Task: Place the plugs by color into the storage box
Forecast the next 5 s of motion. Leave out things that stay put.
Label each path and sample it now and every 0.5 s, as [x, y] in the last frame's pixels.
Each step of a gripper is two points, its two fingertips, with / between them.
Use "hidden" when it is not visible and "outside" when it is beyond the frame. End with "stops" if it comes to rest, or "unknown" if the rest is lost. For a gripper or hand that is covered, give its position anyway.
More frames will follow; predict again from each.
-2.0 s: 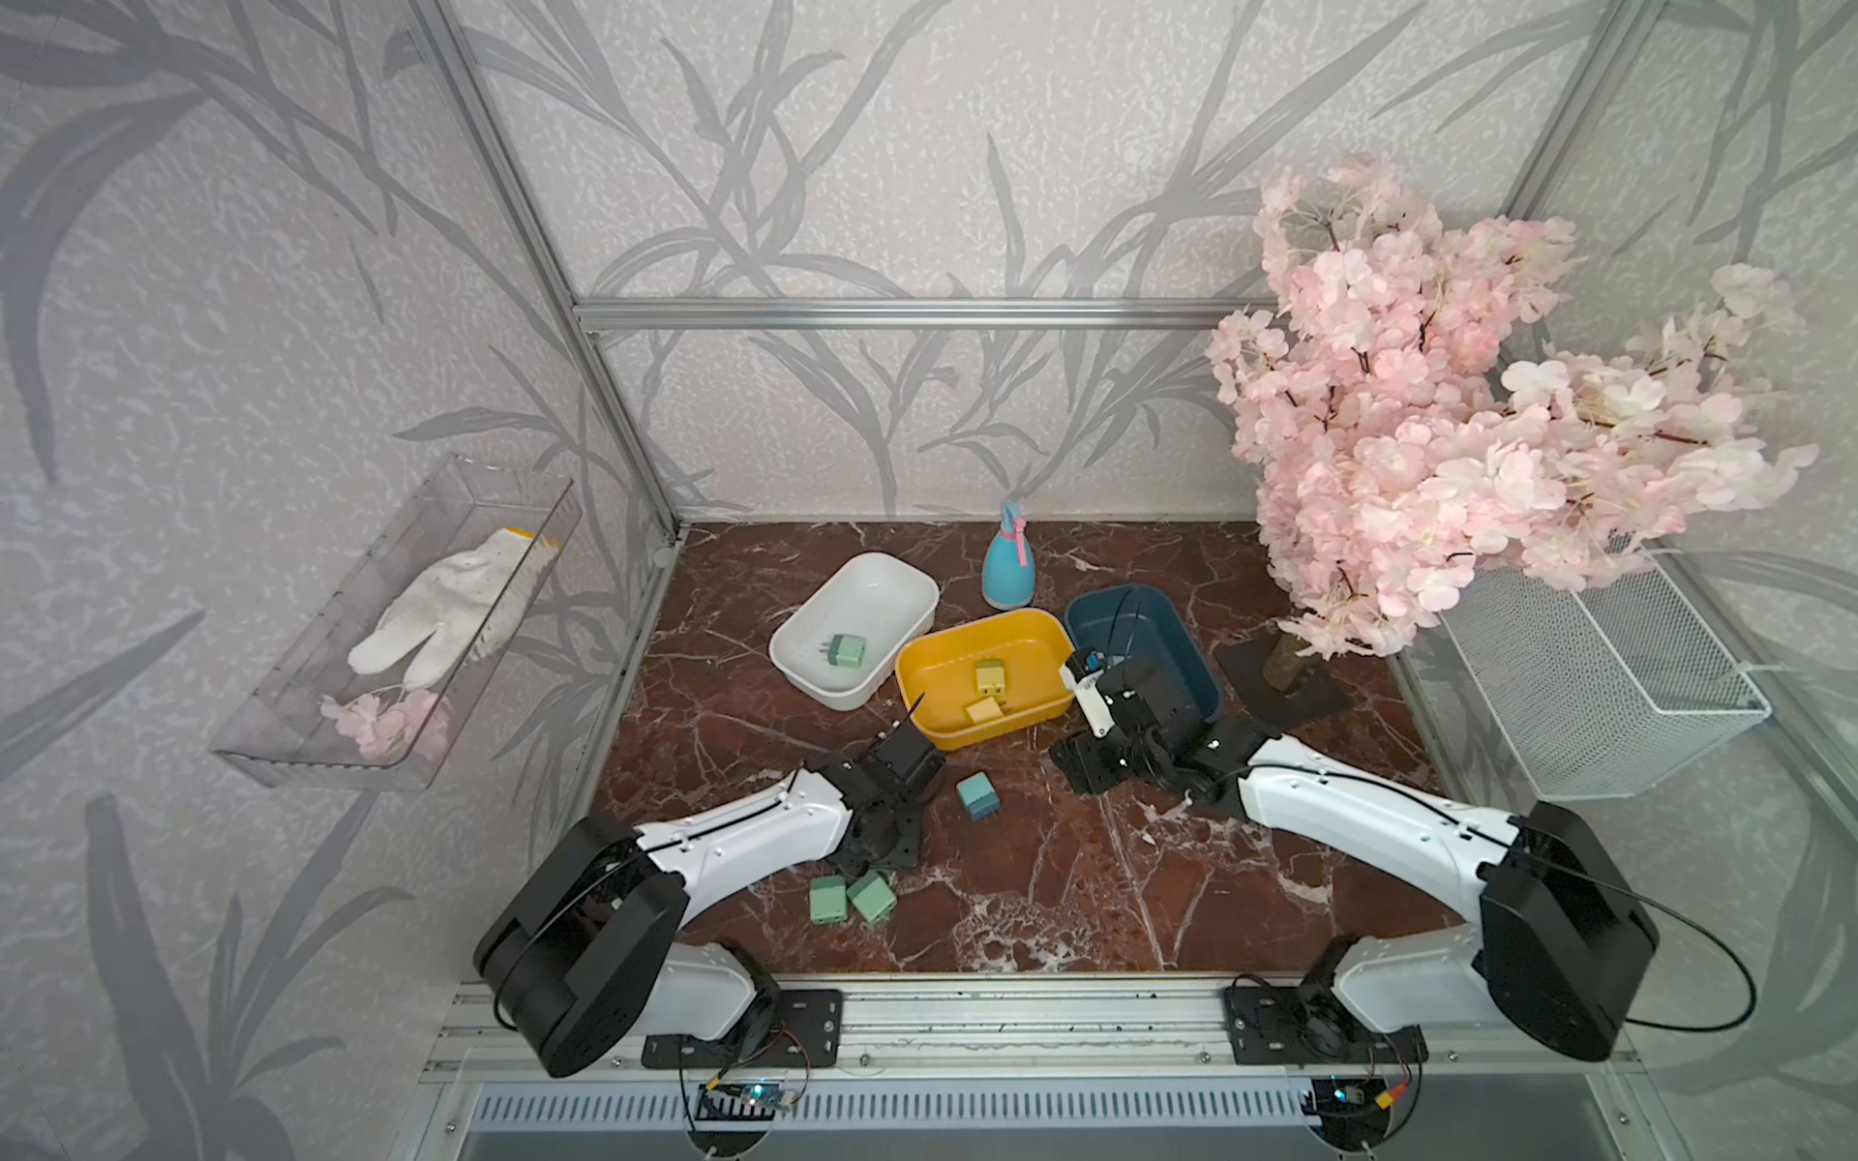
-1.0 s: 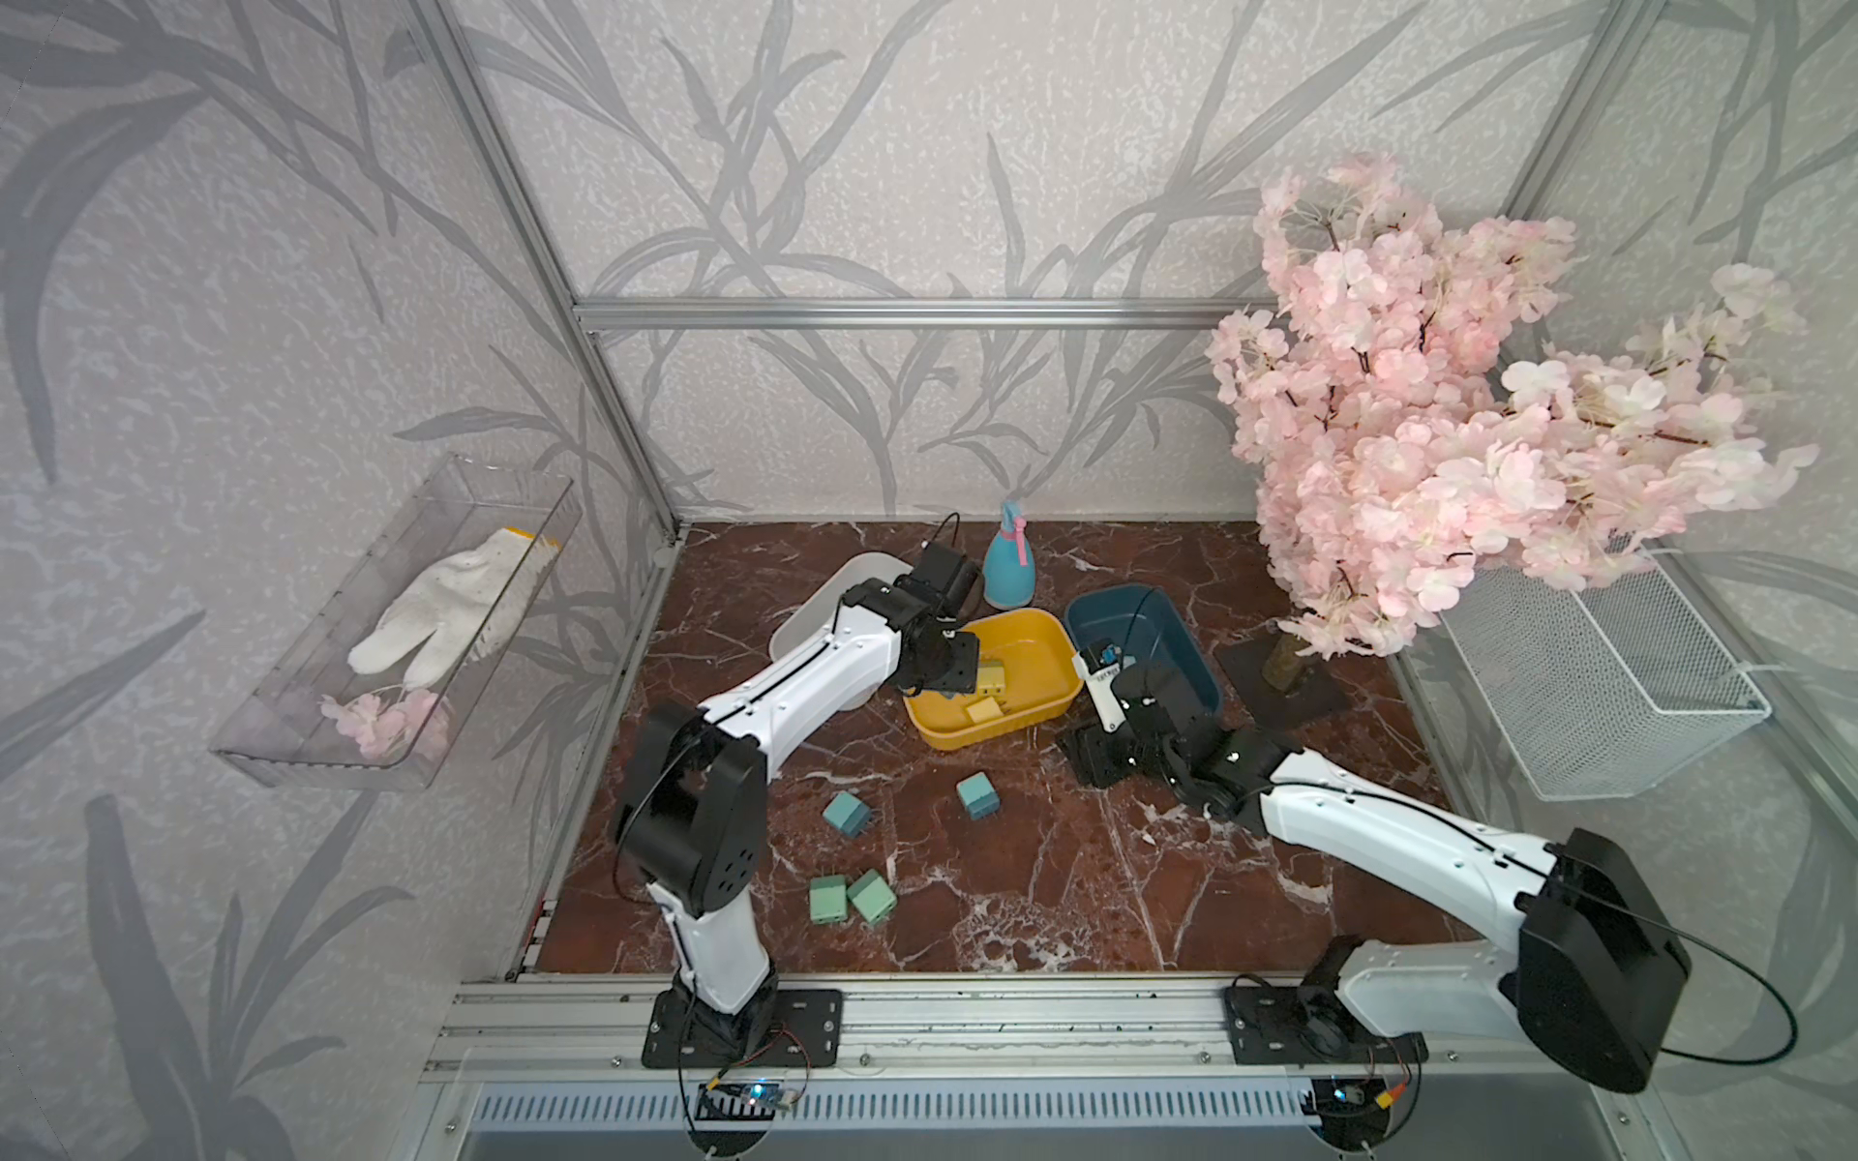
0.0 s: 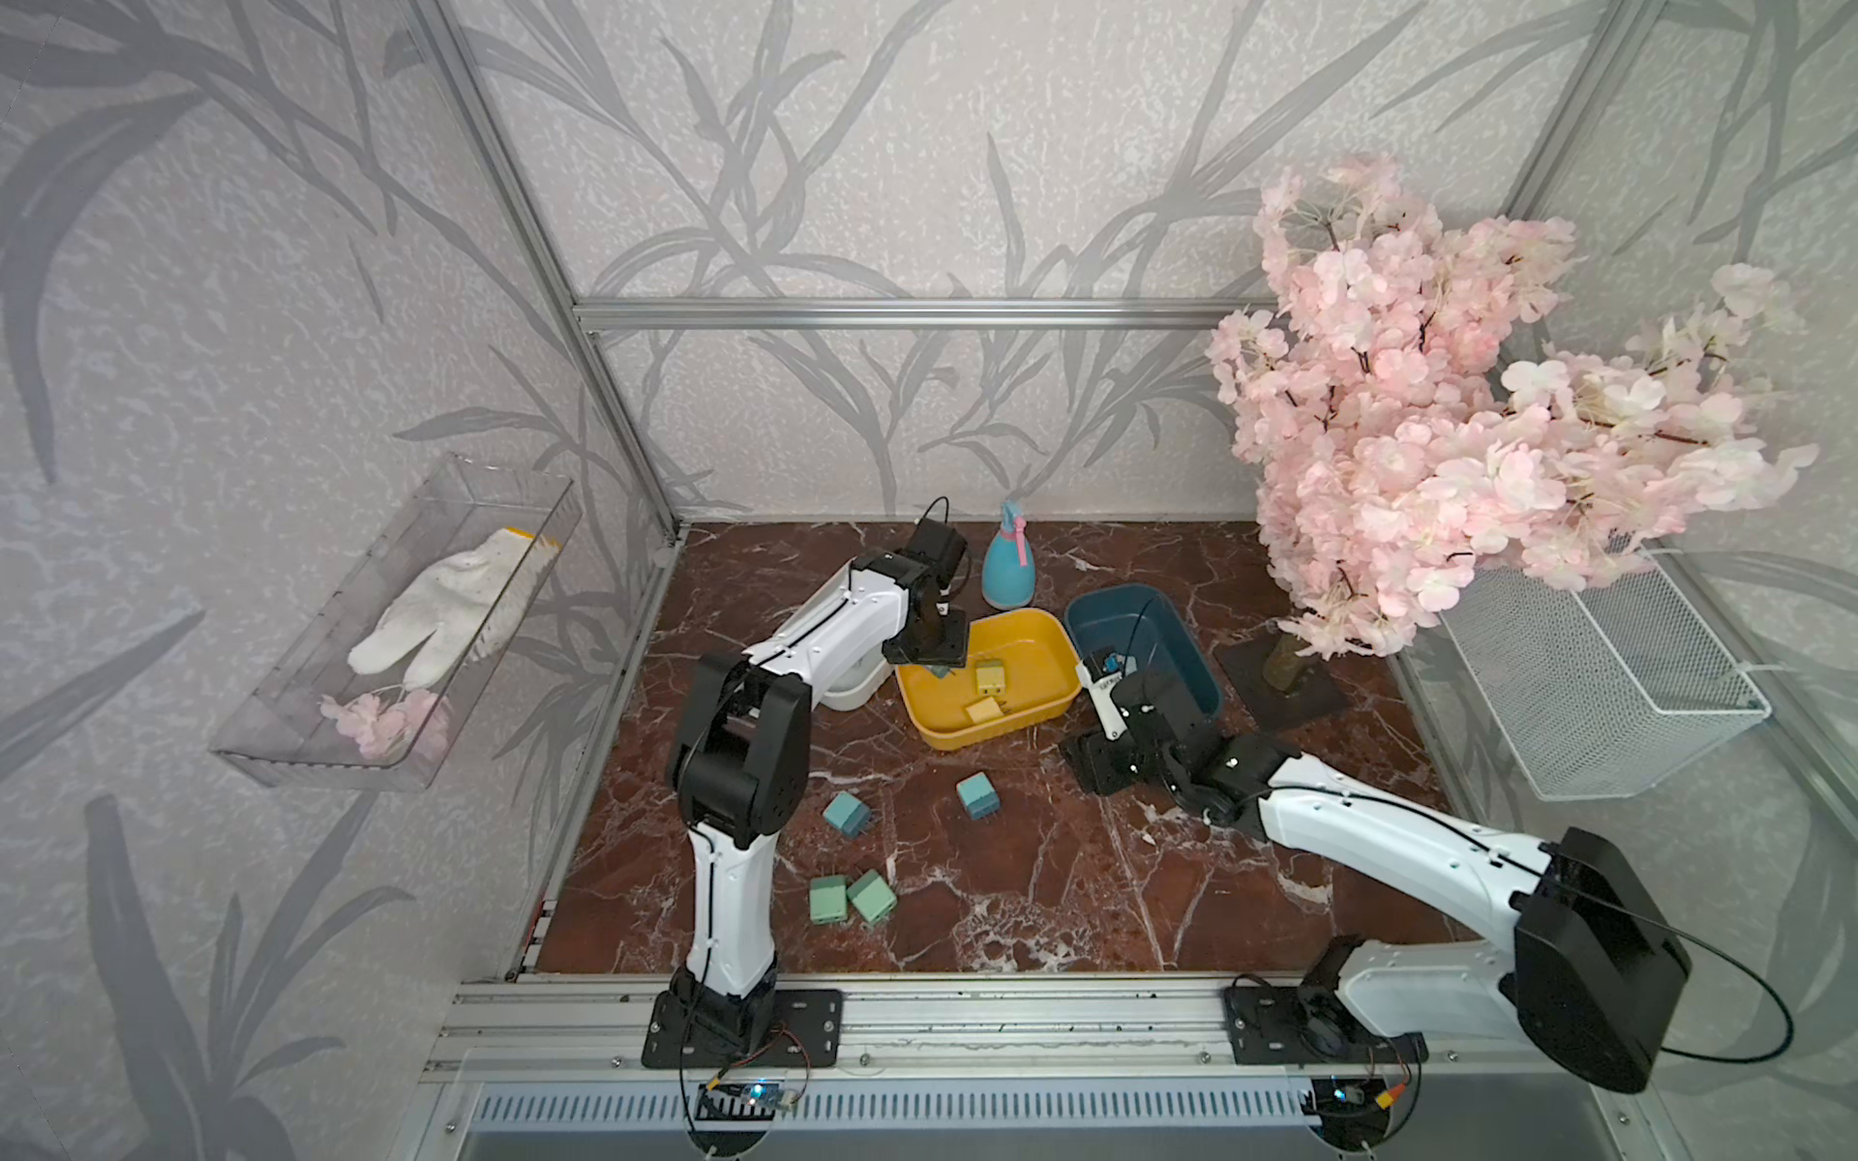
green plug 1: [935, 668] hidden [877, 621] stops
left gripper: [917, 665]/[952, 665] [860, 633]/[895, 631] [841, 620]/[880, 614] [846, 615]/[890, 606] [833, 639]/[878, 630] [815, 689]/[861, 681] [810, 726]/[855, 720] [805, 762]/[849, 759] [807, 769]/[850, 766] [807, 769]/[851, 766] [830, 754]/[874, 751]
right gripper: [1063, 752]/[1086, 789] [1051, 750]/[1074, 788] [1039, 749]/[1062, 787] [1024, 749]/[1047, 787] [1003, 757]/[1028, 795] [982, 770]/[1008, 808] [970, 774]/[994, 811] [958, 777]/[981, 815] [955, 785]/[976, 820] [955, 798]/[973, 831] [1029, 746]/[1043, 778]

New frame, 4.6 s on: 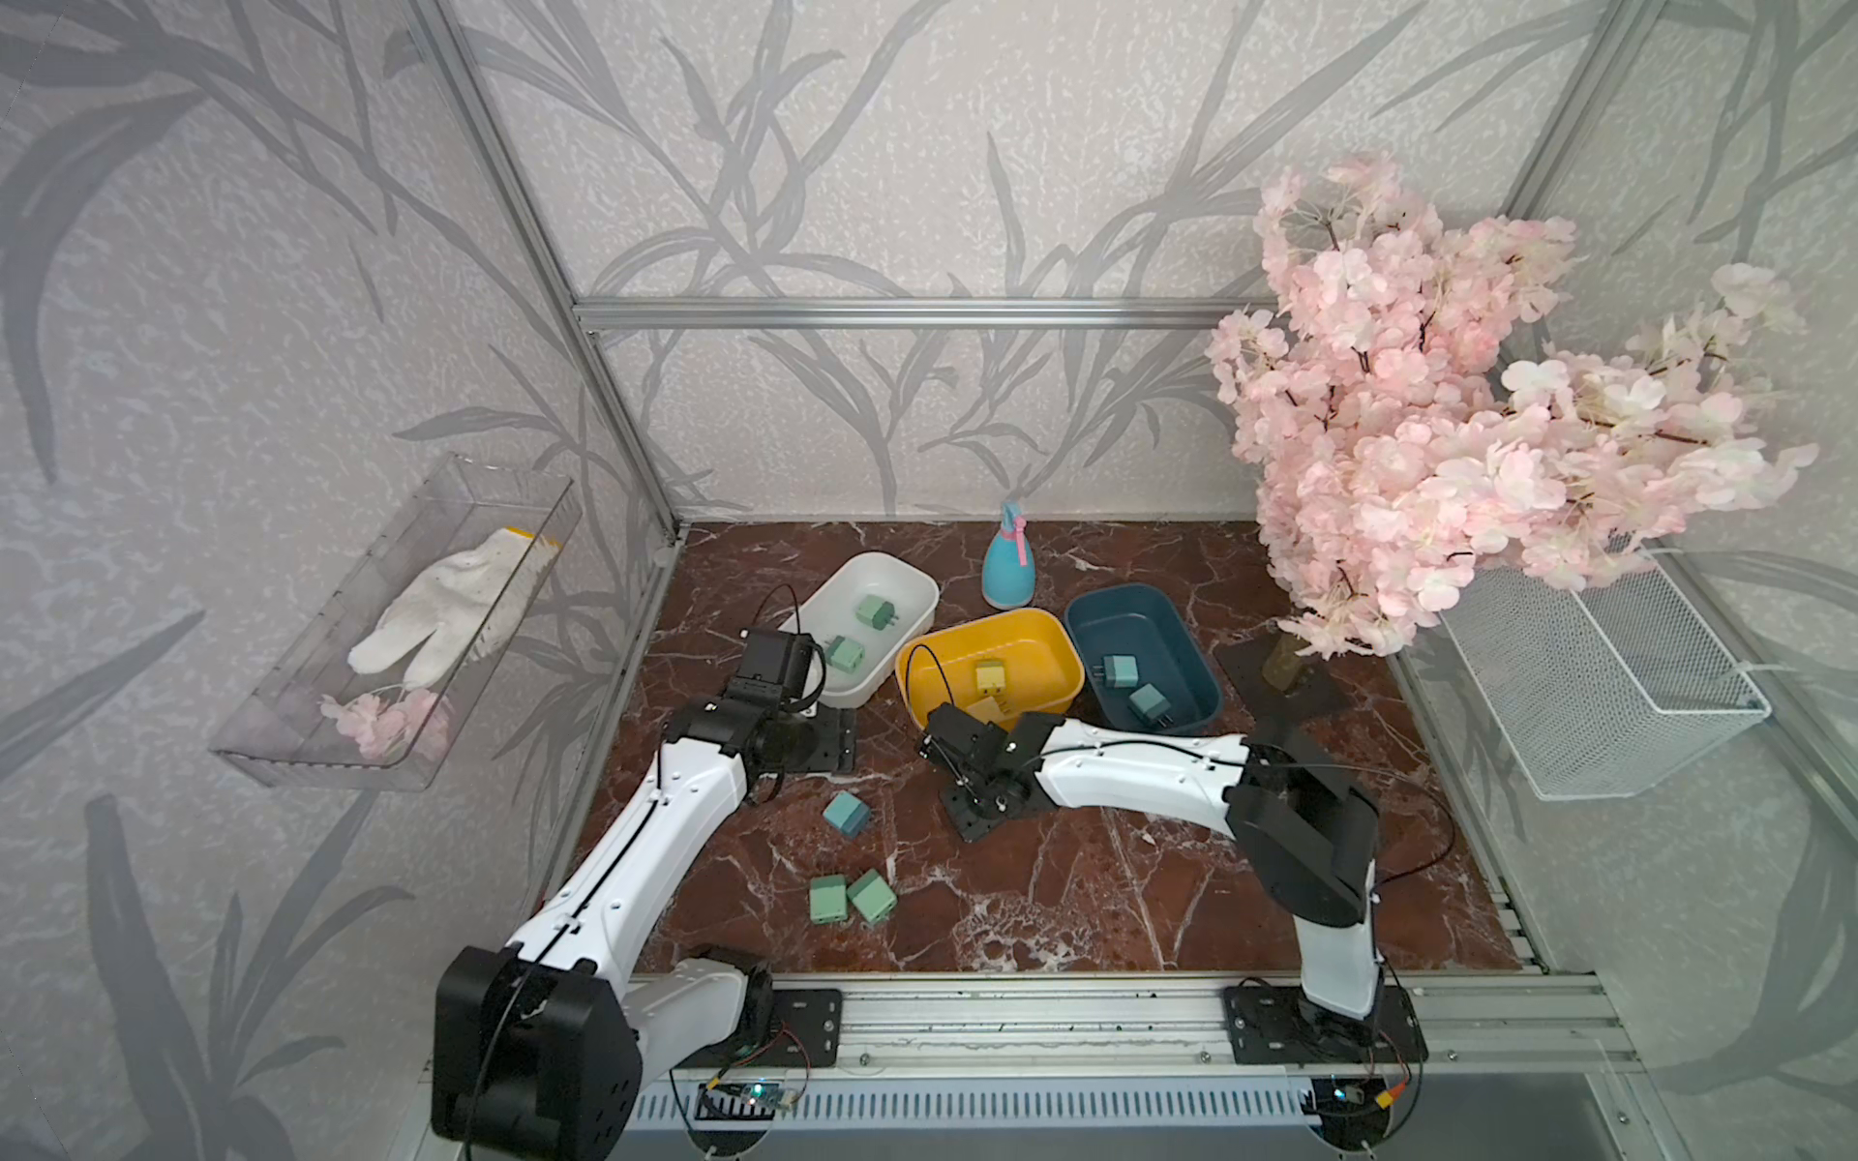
left gripper: [807, 769]/[851, 766] [835, 750]/[880, 748] [865, 731]/[912, 729] [872, 730]/[919, 730] [878, 735]/[924, 735] [883, 737]/[929, 738] [882, 738]/[928, 741] [877, 743]/[924, 746] [867, 774]/[914, 773] [860, 854]/[909, 848] [856, 892]/[915, 890]
right gripper: [955, 801]/[972, 833] [1047, 733]/[1061, 765] [1135, 673]/[1147, 705] [1144, 651]/[1157, 683] [1146, 645]/[1162, 673] [1143, 647]/[1165, 673] [1141, 641]/[1165, 671] [1138, 625]/[1156, 660] [1104, 634]/[1122, 672] [1095, 655]/[1112, 692] [1097, 679]/[1115, 717]

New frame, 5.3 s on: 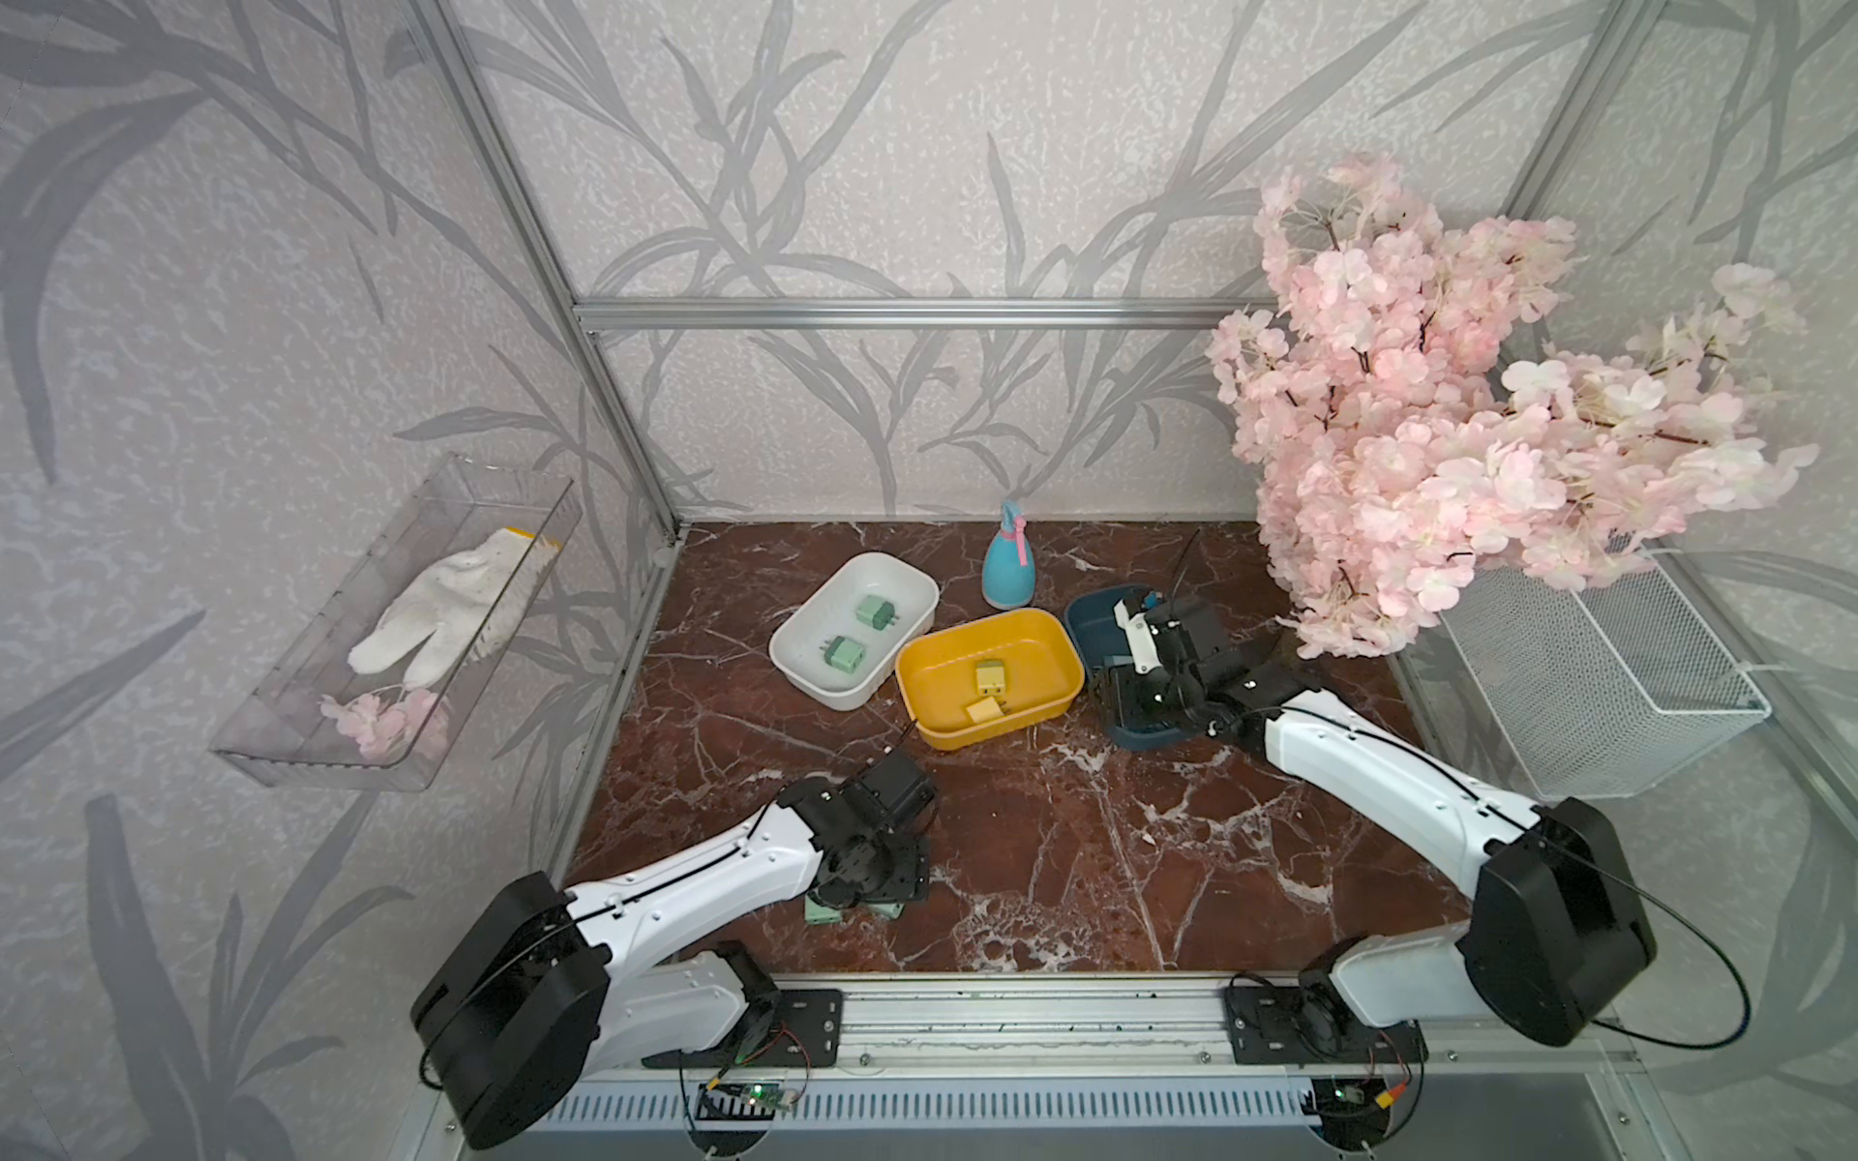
green plug 2: [877, 897] hidden hidden hidden hidden hidden hidden hidden hidden [845, 621] [845, 621]
left gripper: [856, 897]/[915, 894] [865, 901]/[908, 898] [866, 905]/[902, 902] [863, 892]/[898, 891] [862, 792]/[897, 792] [850, 672]/[885, 671] [835, 622]/[870, 620] [829, 624]/[864, 621] [824, 627]/[874, 621] [814, 642]/[861, 631] [758, 732]/[802, 716]
right gripper: [1106, 688]/[1124, 729] [1104, 690]/[1121, 731] [1092, 693]/[1109, 731] [1088, 692]/[1105, 731] [1092, 691]/[1109, 731] [1093, 691]/[1111, 731] [1090, 691]/[1108, 731] [1081, 691]/[1098, 731] [1063, 688]/[1083, 729] [988, 744]/[1016, 780] [880, 875]/[922, 907]

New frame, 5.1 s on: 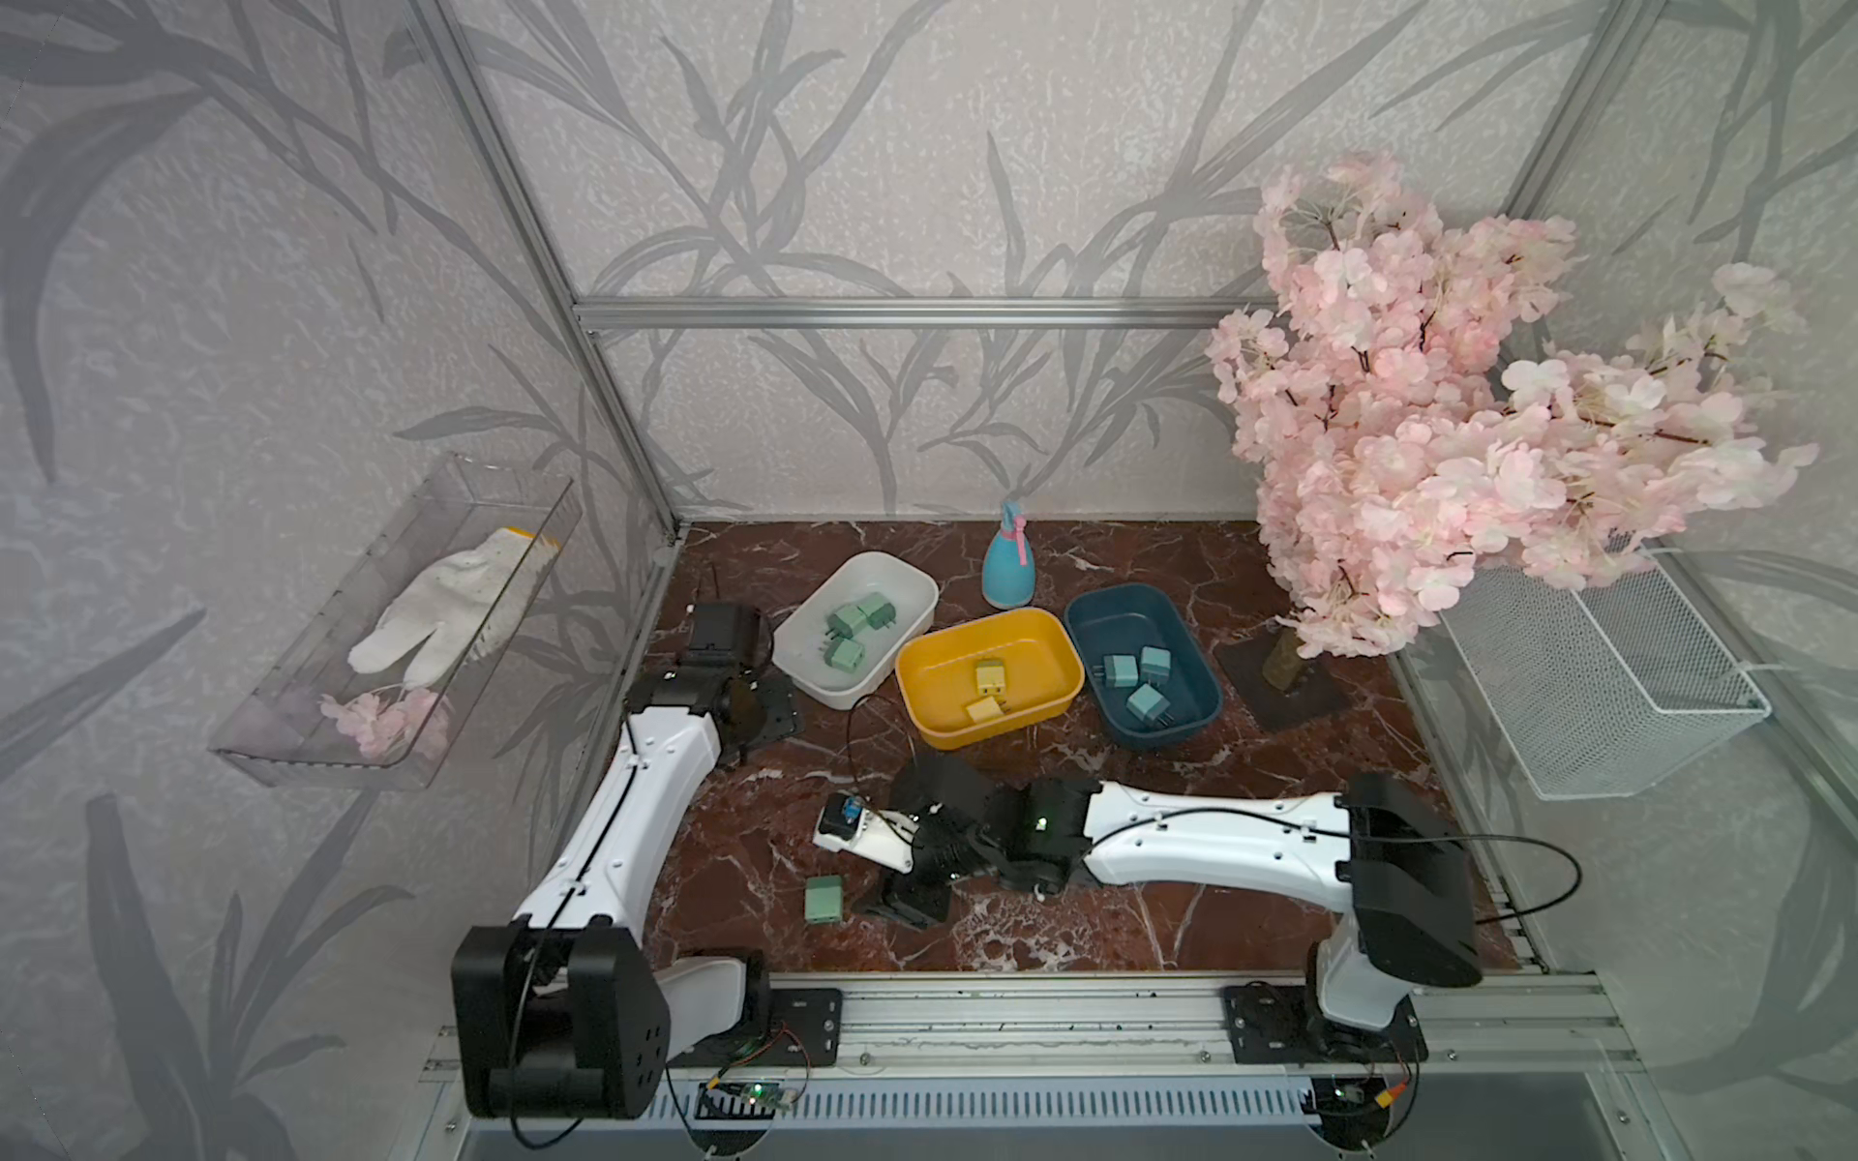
left gripper: [749, 746]/[793, 729] [731, 740]/[772, 720] [728, 737]/[769, 717] [726, 734]/[766, 714] [726, 732]/[766, 712] [721, 734]/[762, 711] [765, 734]/[807, 720] [827, 736]/[871, 731] [896, 737]/[938, 741] [955, 740]/[996, 751] [971, 743]/[1011, 755]
right gripper: [865, 894]/[909, 926] [827, 868]/[871, 894] [823, 845]/[863, 873] [819, 827]/[856, 855] [823, 825]/[854, 849] [845, 811]/[874, 838] [936, 755]/[961, 788] [1039, 694]/[1058, 731] [1113, 685]/[1129, 720] [1176, 687]/[1191, 719] [1179, 685]/[1194, 715]

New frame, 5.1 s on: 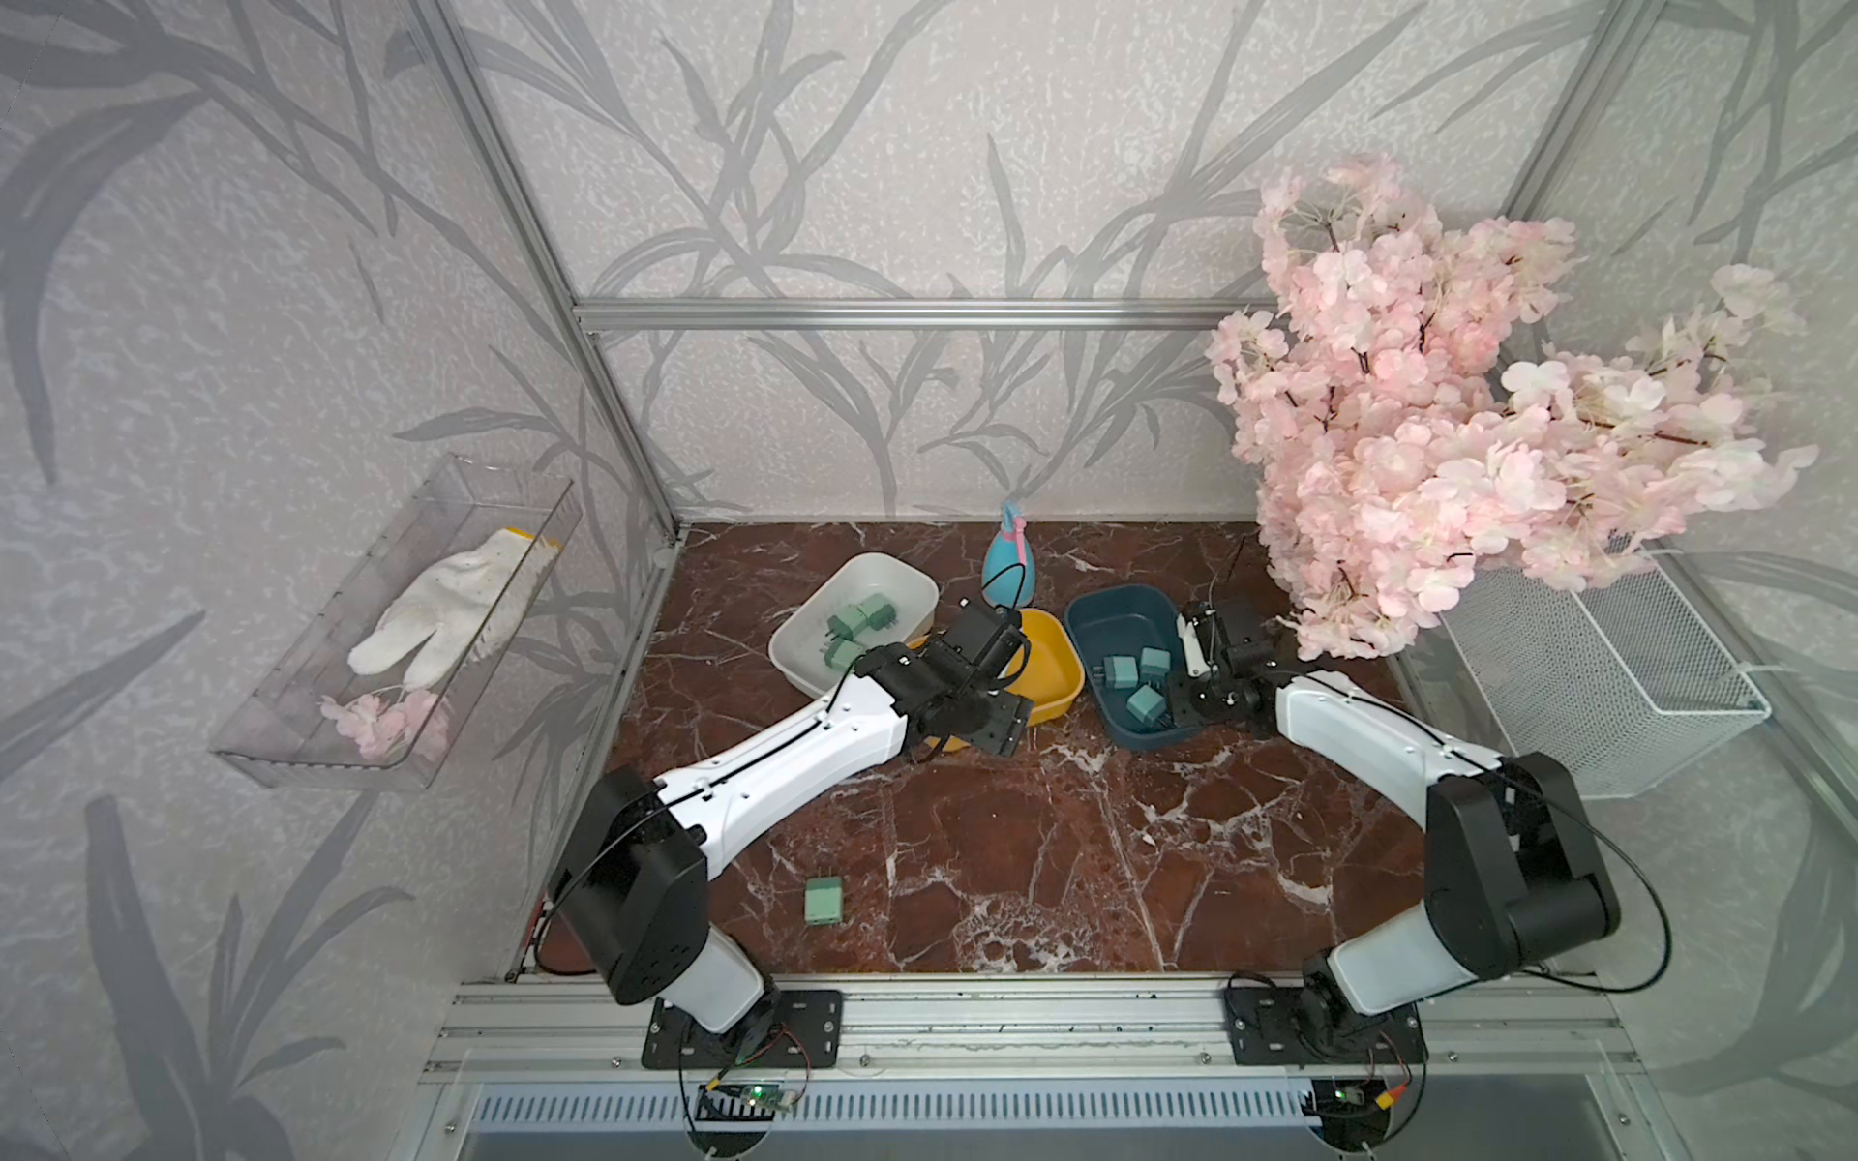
left gripper: [972, 743]/[1013, 755] [972, 743]/[1013, 755] [972, 746]/[1010, 760] [934, 780]/[978, 788] [868, 850]/[917, 850] [833, 891]/[886, 891] [819, 914]/[877, 908] [811, 919]/[862, 916] [808, 916]/[850, 915] [807, 914]/[845, 914] [829, 870]/[867, 870]
right gripper: [1179, 685]/[1193, 714] [1170, 673]/[1187, 702] [1161, 665]/[1179, 702] [1144, 664]/[1162, 702] [1109, 676]/[1129, 717] [1106, 688]/[1124, 729] [1106, 688]/[1124, 729] [1107, 693]/[1124, 733] stops

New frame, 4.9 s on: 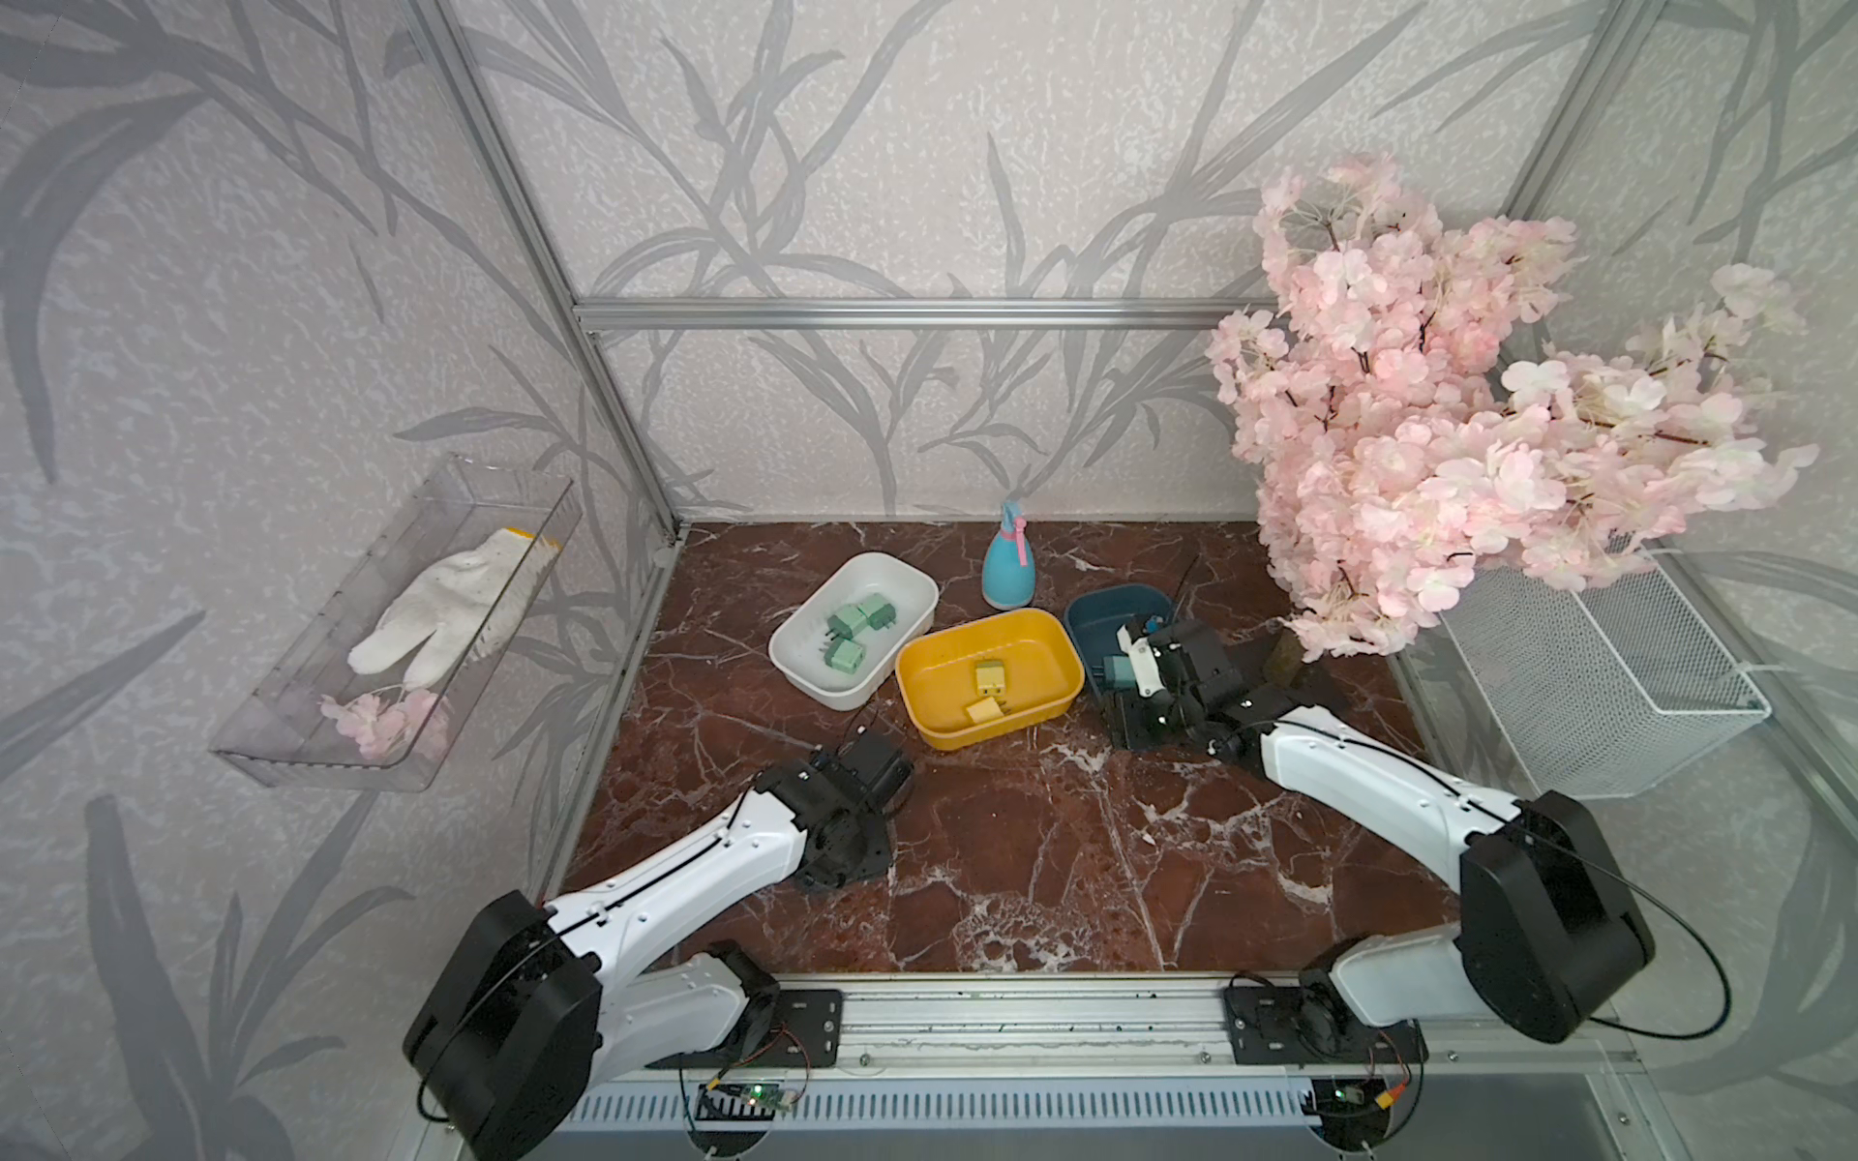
left gripper: [827, 877]/[865, 877] [836, 845]/[874, 842] [836, 682]/[874, 676] [832, 641]/[867, 635] [848, 631]/[883, 627] [858, 637]/[893, 634] [856, 640]/[900, 636] [839, 639]/[884, 631] [790, 671]/[832, 664] [755, 707]/[801, 701] [767, 716]/[814, 710]
right gripper: [1109, 705]/[1126, 746] [1112, 702]/[1129, 743] [1109, 691]/[1126, 731] [1109, 704]/[1126, 745] [1115, 730]/[1134, 770] [1123, 732]/[1142, 773] [1125, 721]/[1142, 762] [1171, 692]/[1186, 734] [1230, 687]/[1242, 729] [1216, 704]/[1233, 744] [1201, 703]/[1218, 743]

